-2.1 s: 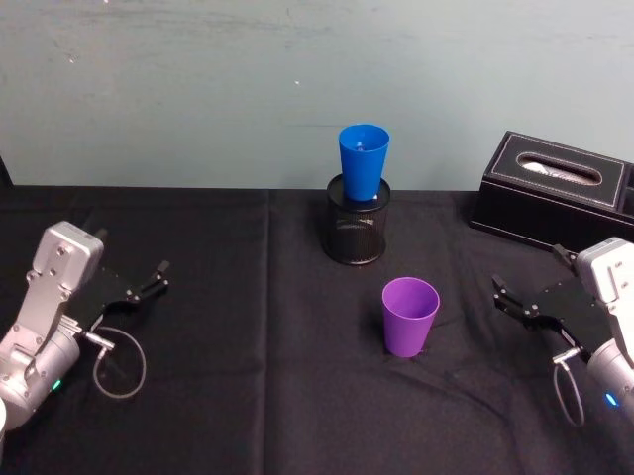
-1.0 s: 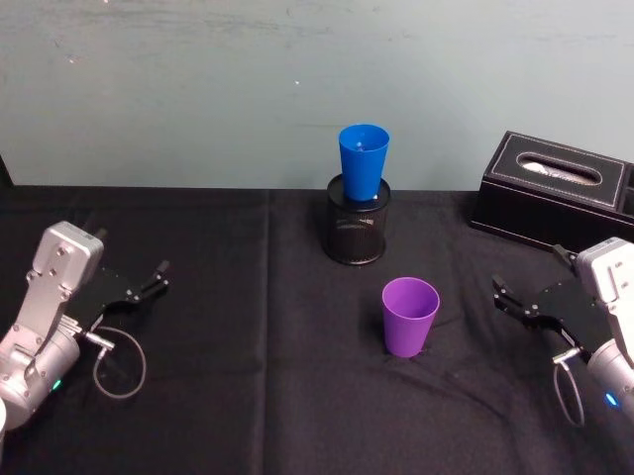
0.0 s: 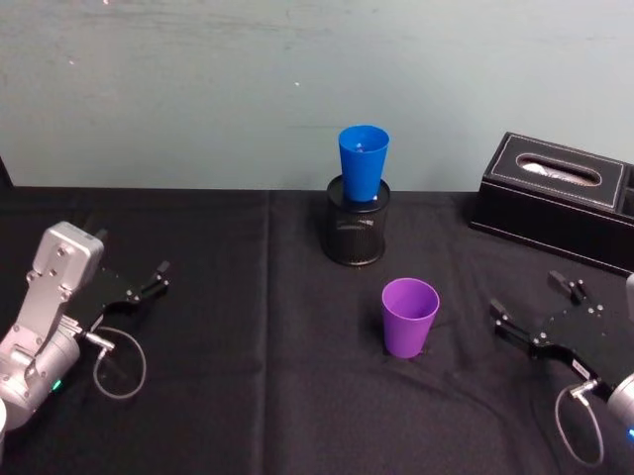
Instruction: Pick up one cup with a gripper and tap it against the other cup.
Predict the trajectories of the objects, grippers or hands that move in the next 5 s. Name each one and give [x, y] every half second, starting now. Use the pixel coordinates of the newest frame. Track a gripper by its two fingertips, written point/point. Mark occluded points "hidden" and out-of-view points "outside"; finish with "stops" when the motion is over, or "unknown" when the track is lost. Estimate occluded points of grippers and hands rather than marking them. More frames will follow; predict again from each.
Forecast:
robot's right gripper: [493, 309]/[548, 281] [466, 334]/[518, 303] [434, 347]/[485, 313] [414, 342]/[463, 308] [407, 350]/[454, 315] [406, 350]/[454, 315] [403, 349]/[451, 314] [392, 343]/[439, 310] [384, 327]/[430, 297] [379, 323]/[425, 292] [381, 322]/[423, 293]

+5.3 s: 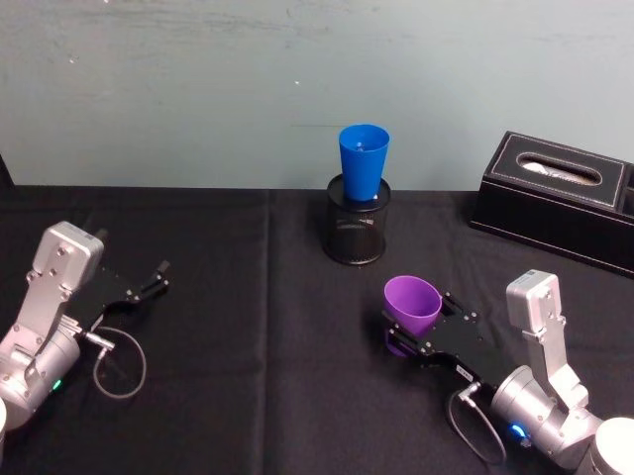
purple cup: [411, 314] [411, 314] [411, 313] [411, 312] [412, 308] [418, 297] [426, 278] [441, 255] [451, 240] [449, 239] [443, 230]
robot's right gripper: [384, 319]/[419, 295] [385, 318]/[419, 295] [385, 318]/[419, 295] [385, 317]/[419, 294] [385, 314]/[420, 290] [390, 305]/[425, 281] [396, 283]/[432, 258] [413, 259]/[452, 236] [420, 245]/[460, 223] [419, 247]/[459, 224] [414, 236]/[453, 215]

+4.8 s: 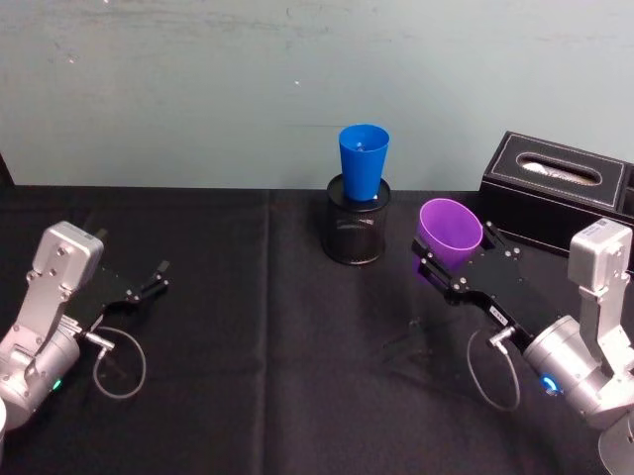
purple cup: [448, 238] [435, 217] [427, 204] [423, 196] [419, 187] [413, 183] [406, 181] [399, 172] [396, 165] stops
robot's right gripper: [417, 244]/[456, 221] [407, 220]/[445, 199] [395, 199]/[433, 179] [387, 185]/[424, 166] [389, 186]/[425, 167] [387, 187]/[424, 167] [379, 184]/[416, 165] [371, 175]/[407, 156] [366, 167]/[402, 148] [365, 160]/[401, 141] [365, 160]/[401, 141]

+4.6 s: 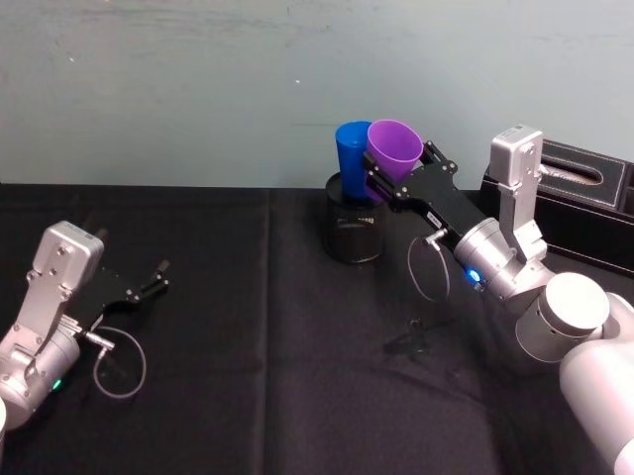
purple cup: [392, 158] [395, 160] [403, 167] [411, 177] [414, 181] [414, 180] [419, 186] [427, 195] [435, 205] [433, 221] [431, 238]
robot's right gripper: [365, 160]/[400, 141] [366, 160]/[401, 142] [374, 170]/[410, 151] [385, 181]/[422, 162] [385, 183]/[422, 163] [385, 182]/[422, 163] [388, 185]/[425, 165] [394, 192]/[431, 171] [406, 208]/[443, 186] [404, 237]/[441, 214] [401, 245]/[438, 221]

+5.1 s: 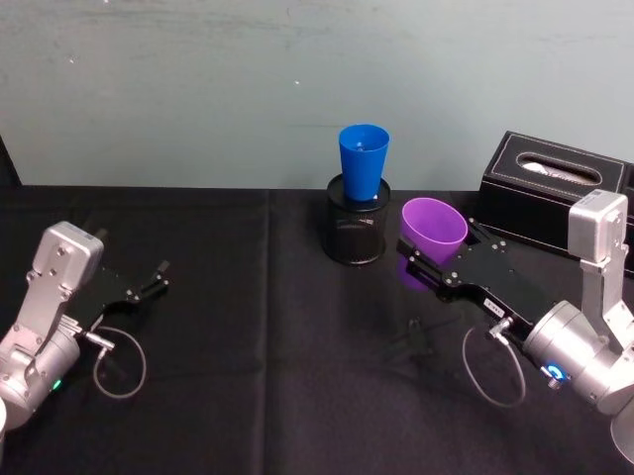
purple cup: [431, 241] [429, 256] [427, 270] [423, 285] [419, 301] [417, 308] [416, 313] stops
robot's right gripper: [401, 245]/[438, 221] [401, 251]/[437, 227] [398, 274]/[433, 250] [398, 296]/[431, 271] [393, 308]/[425, 283] [389, 312]/[421, 288] [390, 318]/[421, 294] [390, 319]/[422, 295] [390, 319]/[422, 295] [386, 324]/[428, 292] [386, 324]/[429, 291]

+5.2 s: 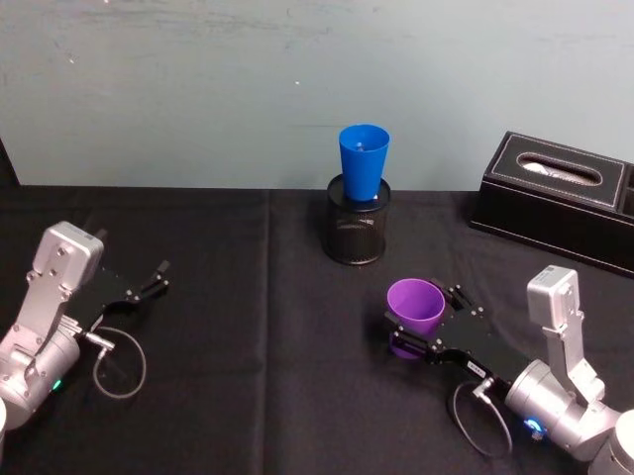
robot's right gripper: [386, 321]/[429, 288] [386, 315]/[430, 281] [389, 308]/[434, 273] [392, 296]/[438, 260] [393, 296]/[438, 261] [417, 278]/[465, 249] [451, 264]/[503, 243] [461, 275]/[514, 257] [460, 283]/[513, 266] stops

